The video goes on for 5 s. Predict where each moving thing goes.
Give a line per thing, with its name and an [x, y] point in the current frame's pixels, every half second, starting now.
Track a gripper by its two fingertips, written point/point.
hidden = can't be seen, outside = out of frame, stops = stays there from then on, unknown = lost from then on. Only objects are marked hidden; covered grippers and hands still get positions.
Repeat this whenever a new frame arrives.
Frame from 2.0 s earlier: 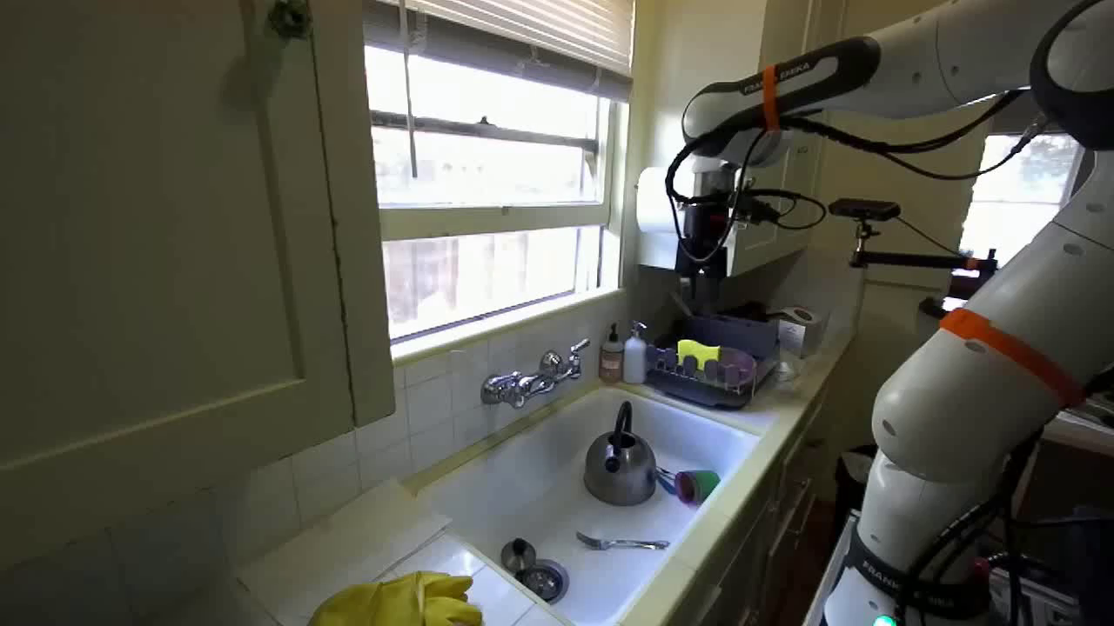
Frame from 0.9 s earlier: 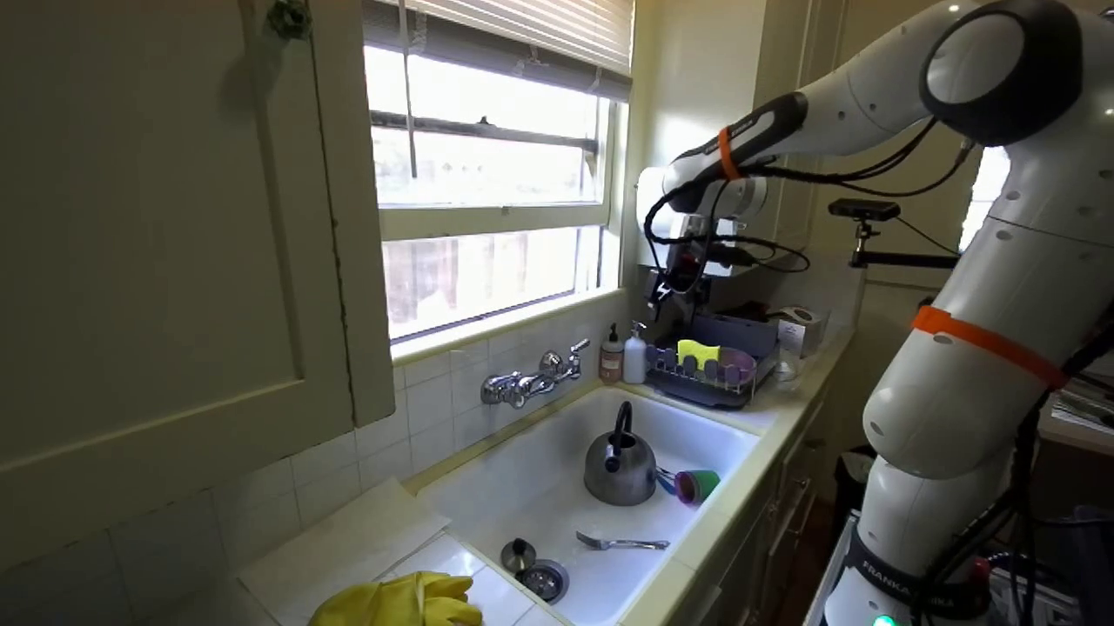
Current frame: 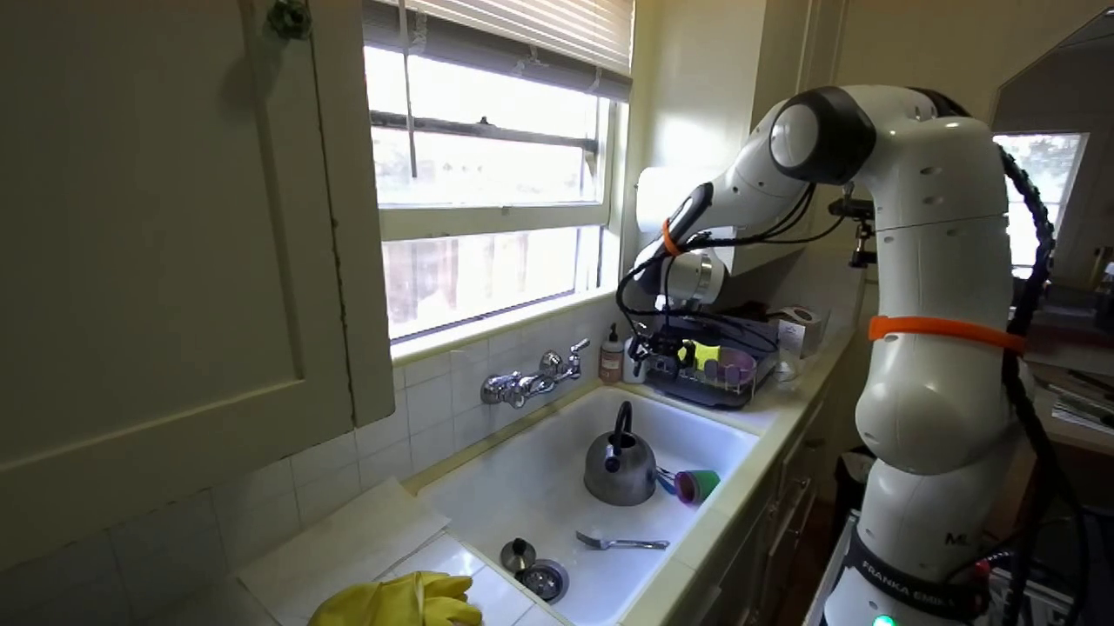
steel kettle with black handle: [620, 461] [620, 461] [620, 461] [620, 461] [619, 461] [617, 463] [608, 467] [599, 471] [591, 475] stops
black kettle spout cap: [613, 457] [613, 457] [613, 457] [613, 457] [613, 463] [614, 507] [608, 515] [602, 524] [602, 531] stops
gripper: [672, 381]/[638, 377] [656, 392]/[622, 385] [650, 408]/[616, 401] [648, 411]/[616, 404] [631, 417]/[615, 413] [626, 418]/[618, 417] [623, 420]/[615, 418] [611, 425]/[604, 422] [595, 430]/[587, 427] [591, 431]/[581, 426] [610, 420]/[581, 408]

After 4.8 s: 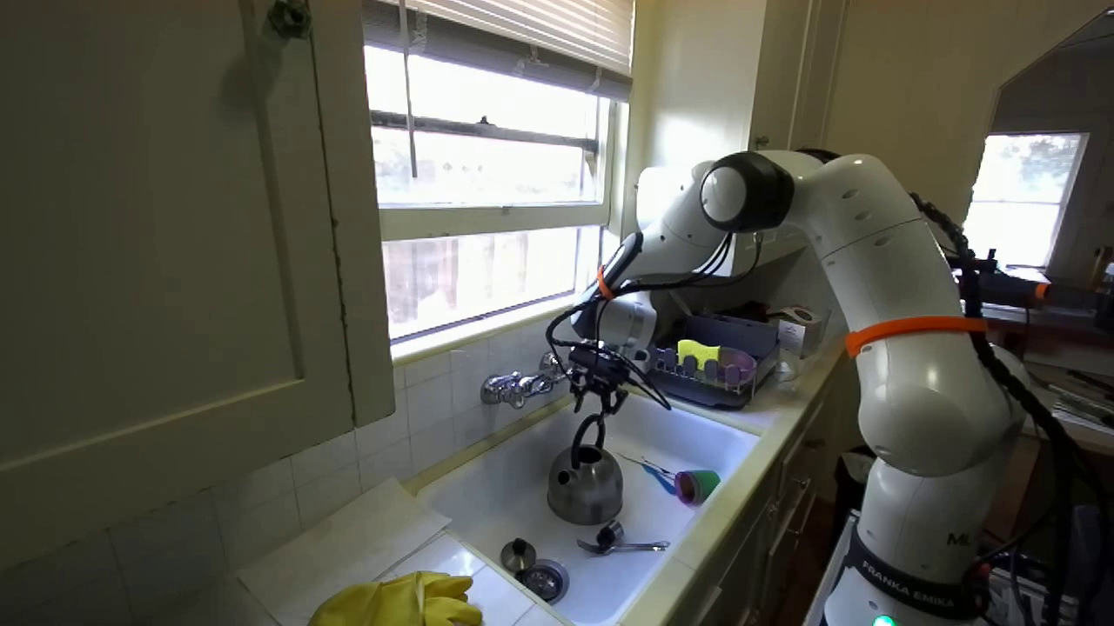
gripper: [599, 424]/[579, 413] [624, 421]/[589, 410] [622, 432]/[587, 428] [595, 459]/[565, 468] [595, 458]/[565, 467] [583, 478]/[555, 492] [563, 502]/[541, 524] [547, 516]/[530, 538] [533, 523]/[513, 548] [526, 535]/[507, 559] [517, 542]/[506, 557]

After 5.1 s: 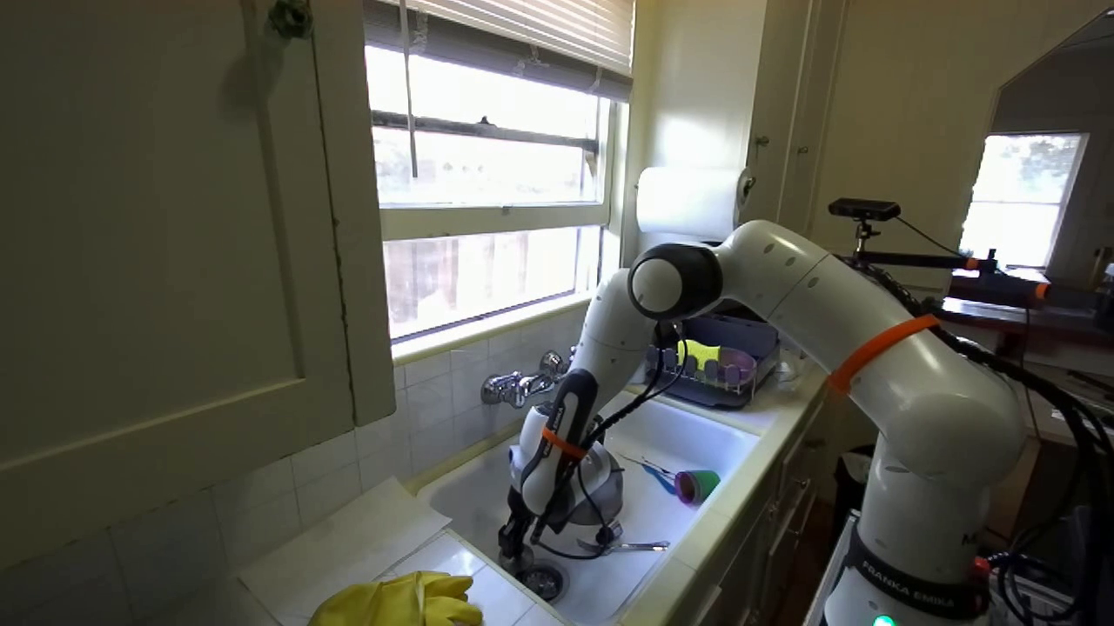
round steel kettle lid: [515, 558] [512, 558] [527, 546] [551, 529] [589, 504] [622, 477] [632, 458] [622, 456] [610, 458] [599, 460] [591, 462]
gripper: [516, 543]/[507, 555] [512, 543]/[508, 549] [516, 533]/[511, 539] [548, 518]/[543, 523] [587, 494]/[582, 499] [624, 464]/[619, 468] [635, 447]/[629, 450] [627, 444]/[621, 446] [609, 449]/[603, 451] [598, 448]/[592, 449] [596, 447]/[590, 448]

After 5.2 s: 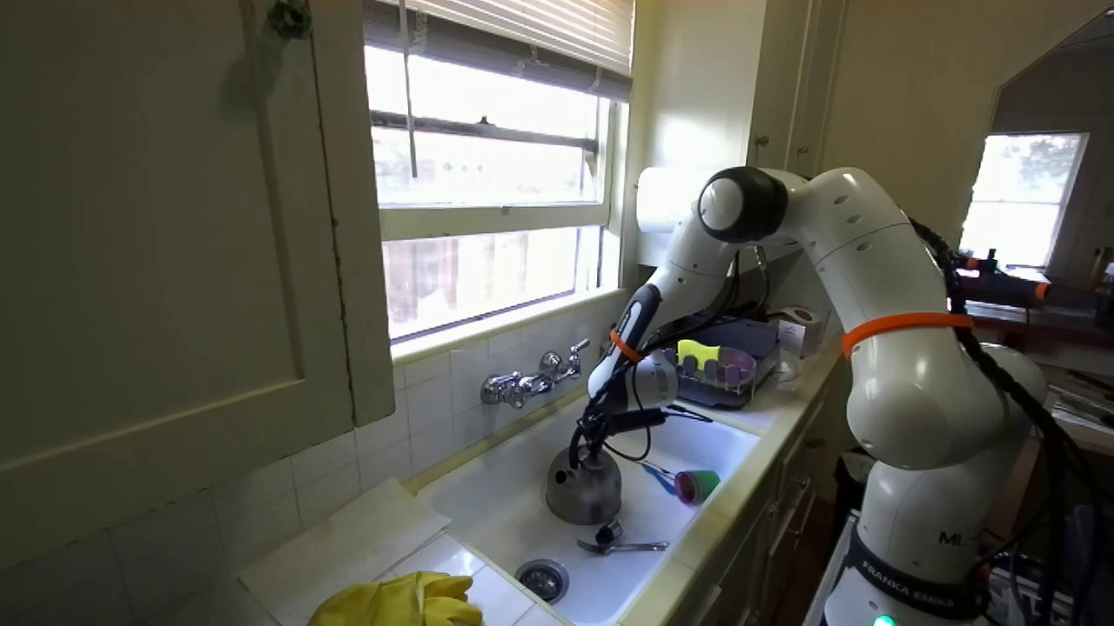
round steel kettle lid: [590, 463] [609, 499] [631, 506] [637, 506] [637, 506] [637, 506] [637, 506] [636, 506] [630, 499] stops
black kettle spout cap: [607, 534] [610, 537] [629, 529] stops
gripper: [596, 447]/[590, 448] [601, 450]/[583, 454] [603, 452]/[574, 459] [607, 455]/[578, 463] [626, 458]/[598, 466] [663, 475]/[637, 487] [663, 487]/[638, 503] [656, 507]/[631, 524] [639, 493]/[614, 508] [636, 490]/[610, 504] [642, 484]/[619, 498]

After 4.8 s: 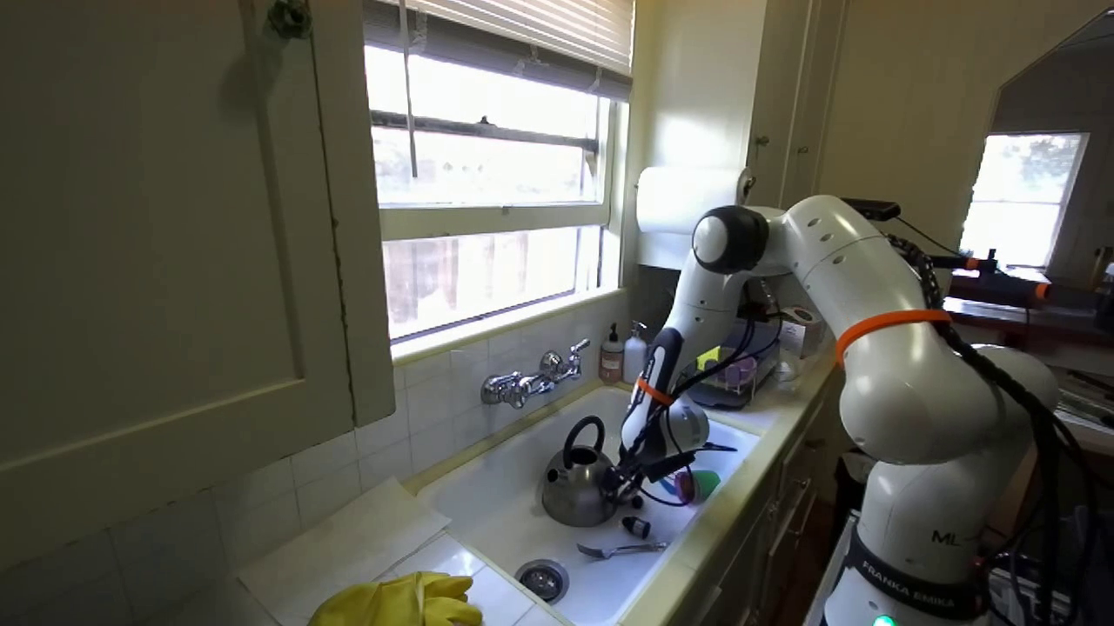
round steel kettle lid: [627, 496] [630, 496] [631, 496] [632, 496] [632, 496] [632, 496] [631, 498] [630, 497] [633, 493] [640, 487] [645, 474]
gripper: [635, 487]/[610, 500] [658, 483]/[637, 499] [664, 480]/[646, 498] [664, 478]/[647, 497] [662, 485]/[648, 506] [649, 489]/[639, 509] [641, 499]/[635, 512] [637, 498]/[632, 508] [636, 497]/[632, 505] [645, 489]/[641, 497] [654, 476]/[651, 485]

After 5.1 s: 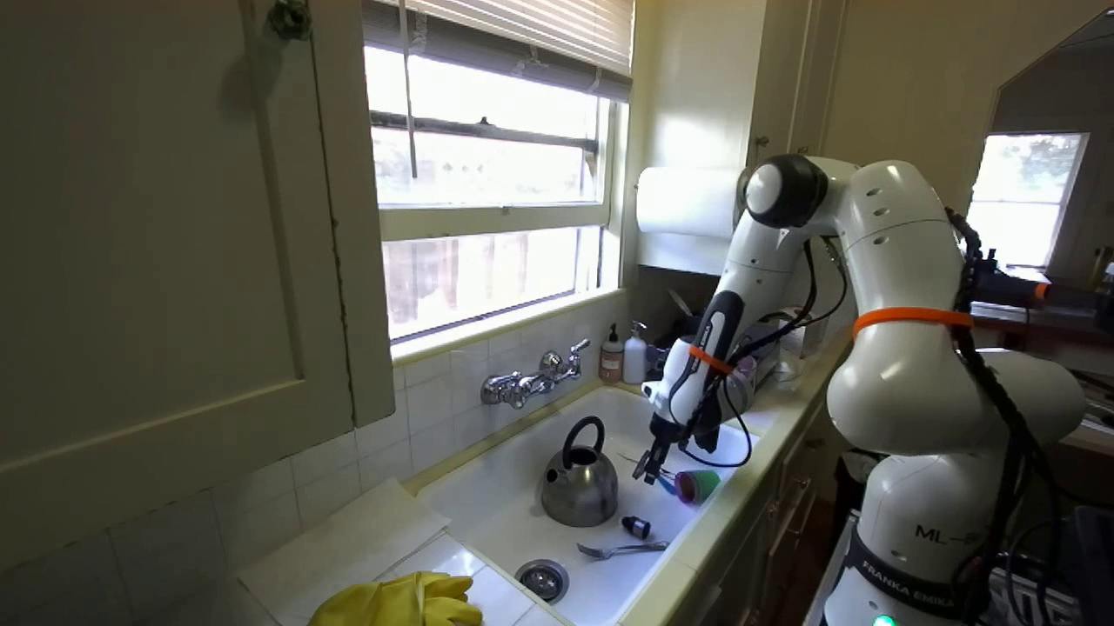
round steel kettle lid: [646, 469] [646, 456] [639, 440] [631, 463] [621, 465] [609, 461] [596, 461] [591, 460] stops
gripper: [652, 473]/[649, 482] [652, 459]/[651, 467] [645, 441]/[645, 449] [638, 465]/[637, 473] [625, 468]/[622, 477] [614, 463]/[609, 471] [605, 460]/[599, 468] [602, 460]/[597, 468] [603, 458]/[595, 469] [607, 451]/[590, 471] [615, 456]/[599, 476]

